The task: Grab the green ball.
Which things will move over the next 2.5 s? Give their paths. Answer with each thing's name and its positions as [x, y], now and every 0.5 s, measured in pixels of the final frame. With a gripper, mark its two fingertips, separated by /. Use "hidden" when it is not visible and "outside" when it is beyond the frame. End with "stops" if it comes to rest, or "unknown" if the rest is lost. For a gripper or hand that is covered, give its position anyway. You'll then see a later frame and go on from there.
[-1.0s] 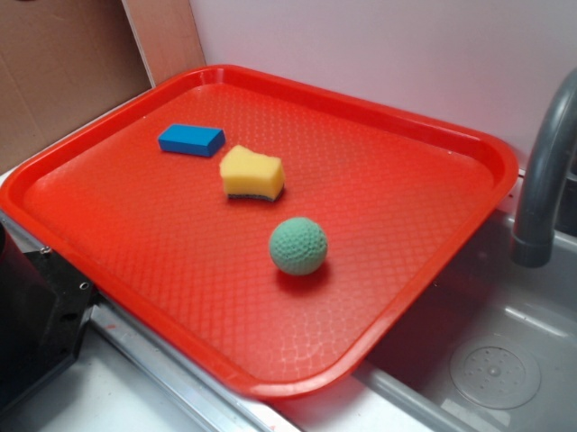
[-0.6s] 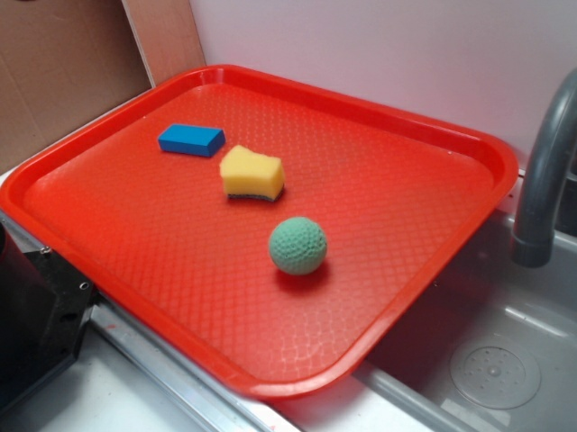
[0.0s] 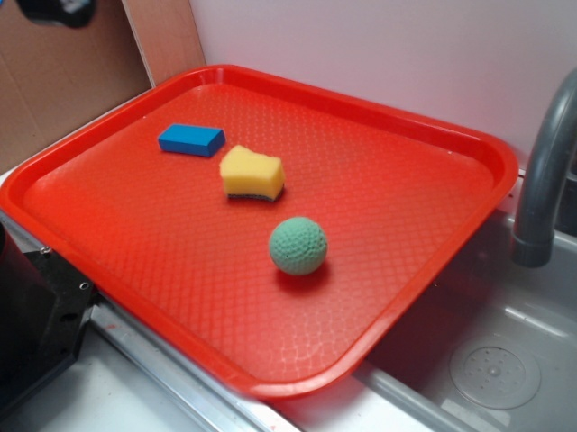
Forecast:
green dimpled ball: [298, 246] [298, 246] [300, 247] [307, 250] [297, 240] [285, 229]
robot's right gripper: outside/[72, 25] [131, 106]/[217, 116] [212, 202]/[292, 218] [274, 256]/[345, 276] [298, 261]/[347, 275] [259, 195]/[293, 203]

